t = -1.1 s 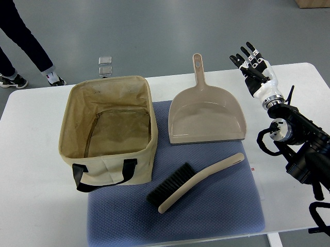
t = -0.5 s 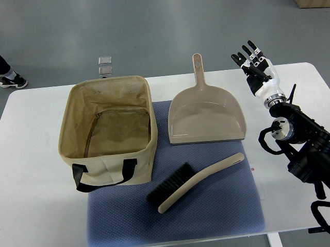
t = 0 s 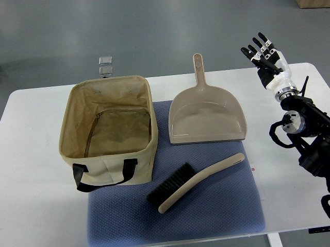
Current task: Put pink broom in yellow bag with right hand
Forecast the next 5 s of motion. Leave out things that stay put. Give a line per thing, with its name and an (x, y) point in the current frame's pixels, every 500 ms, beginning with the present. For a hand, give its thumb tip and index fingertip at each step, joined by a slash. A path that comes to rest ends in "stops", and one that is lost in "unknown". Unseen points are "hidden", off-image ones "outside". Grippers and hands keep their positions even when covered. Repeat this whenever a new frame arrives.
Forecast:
beige-pink hand broom with black bristles: (192, 182) (192, 182) (192, 182) (192, 182) (192, 182) (192, 182) (192, 182) (192, 182) (192, 183) (200, 160) (201, 133)
white and black five-fingered robot hand: (252, 60)/(259, 33) (245, 58)/(254, 25) (239, 103)/(231, 68) (244, 170)/(209, 138) (237, 173)/(203, 144) (230, 176)/(198, 150) (224, 176)/(199, 156) (219, 175)/(202, 163) (218, 174)/(205, 165) (227, 149)/(216, 141) (229, 120)/(219, 112)

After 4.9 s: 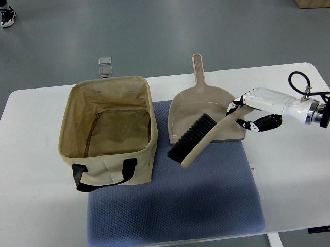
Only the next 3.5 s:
beige-pink hand broom with black bristles: (208, 134) (172, 131) (136, 128) (99, 125) (114, 133) (117, 134) stops
white and black five-fingered robot hand: (237, 121)/(227, 113) (200, 115)/(189, 108) (163, 109)/(151, 103) (125, 102)/(112, 97) (132, 100)/(105, 83) (190, 53)/(184, 17) (236, 50)/(248, 21) (249, 63)/(256, 35)

